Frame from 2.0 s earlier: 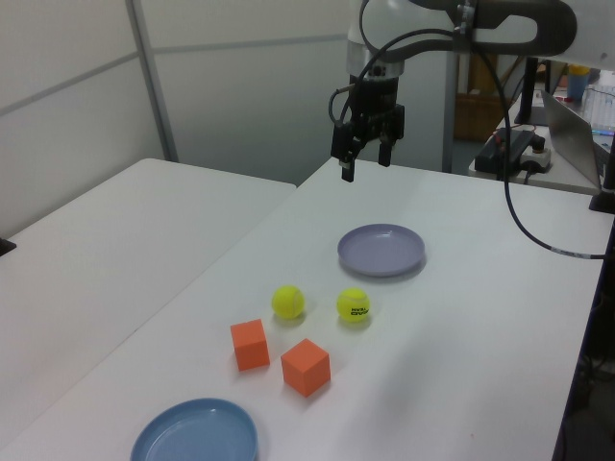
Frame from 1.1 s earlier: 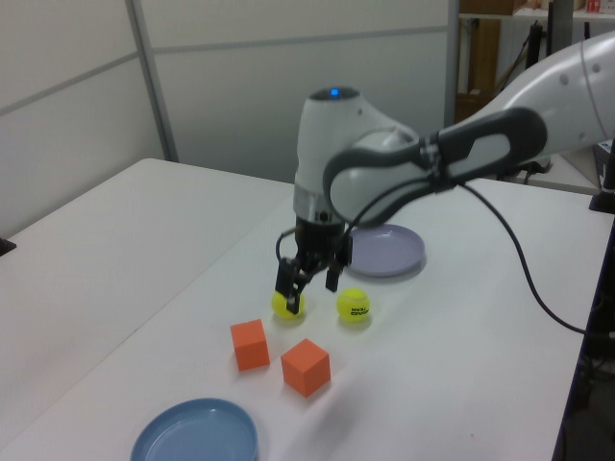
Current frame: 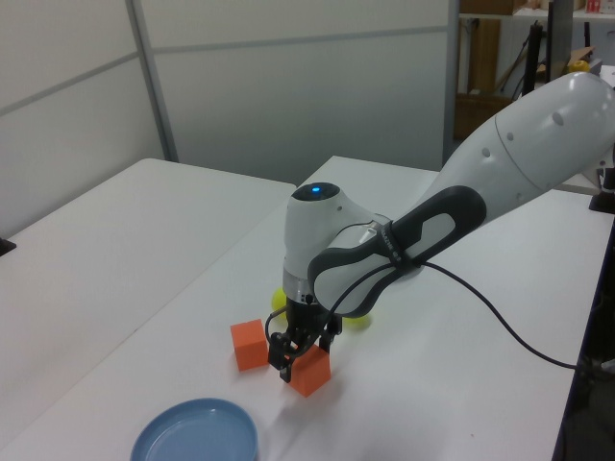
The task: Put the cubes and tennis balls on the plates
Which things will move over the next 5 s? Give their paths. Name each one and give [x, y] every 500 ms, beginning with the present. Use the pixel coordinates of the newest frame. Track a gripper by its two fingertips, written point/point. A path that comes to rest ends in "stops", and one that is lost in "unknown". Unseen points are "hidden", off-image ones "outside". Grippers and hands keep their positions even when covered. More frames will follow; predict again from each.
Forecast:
orange cube: [306, 367] [289, 365] [245, 365] [215, 409] [202, 429] stops
gripper: [322, 356]/[286, 378] [303, 354]/[278, 369] [258, 350]/[232, 365] [230, 399]/[203, 419] [213, 413]/[184, 435] [211, 375]/[167, 399] [238, 311]/[194, 325] [254, 292]/[231, 318] [258, 297]/[246, 326] [264, 312]/[257, 341] [267, 330]/[261, 360]

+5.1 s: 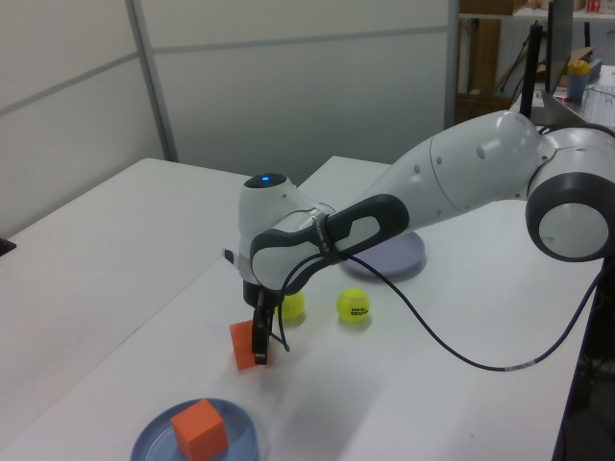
orange cube: [249, 345] [235, 336] [184, 342] [178, 395] [185, 407] stops
gripper: [266, 333]/[261, 362] [253, 333]/[249, 354] [207, 339]/[198, 360] [204, 387]/[194, 414] [210, 397]/[200, 424] [213, 400]/[202, 429] [216, 340]/[196, 380] [296, 238]/[269, 264] [360, 246]/[332, 265] [375, 270]/[348, 289] [369, 290]/[343, 311]

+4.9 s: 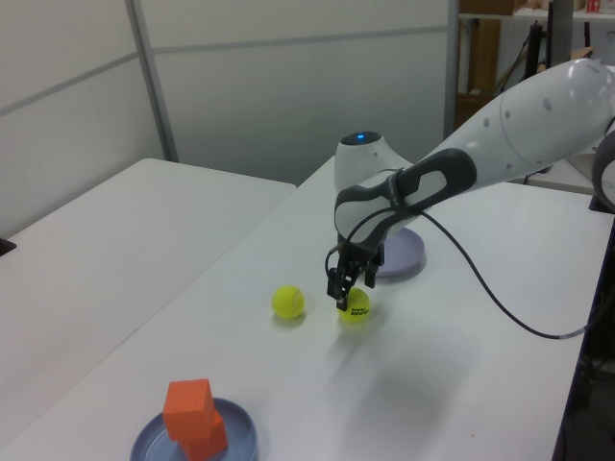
yellow tennis ball: [353, 304] [360, 287] [375, 242] [372, 238] [363, 244] [363, 245] [363, 245] [363, 245] [363, 245] [363, 245] hidden
yellow tennis ball: [287, 302] [287, 302] [287, 302] [287, 302] [287, 302] [287, 302] [287, 302] [287, 302] [291, 300] [313, 258] [366, 247]
gripper: [369, 287]/[343, 308] [359, 304]/[339, 318] [387, 230]/[365, 239] [378, 246]/[356, 254] [372, 212]/[343, 222] [316, 234]/[287, 242] [295, 278]/[266, 290] [300, 284]/[271, 298] [302, 300]/[277, 314] [323, 259]/[301, 269] [378, 249]/[357, 259]

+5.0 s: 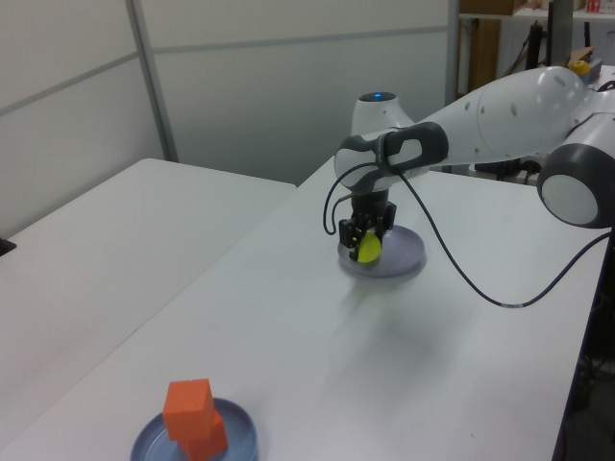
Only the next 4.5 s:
yellow tennis ball: [365, 247] [381, 255] [394, 247] [406, 239] stops
gripper: [376, 249]/[355, 259] [392, 248]/[369, 259] [395, 224]/[366, 237] [360, 212]/[330, 227] [340, 214]/[309, 231] [341, 212]/[309, 229] [341, 210]/[309, 227] [341, 210]/[309, 227] [341, 206]/[310, 223] [342, 205]/[310, 221]

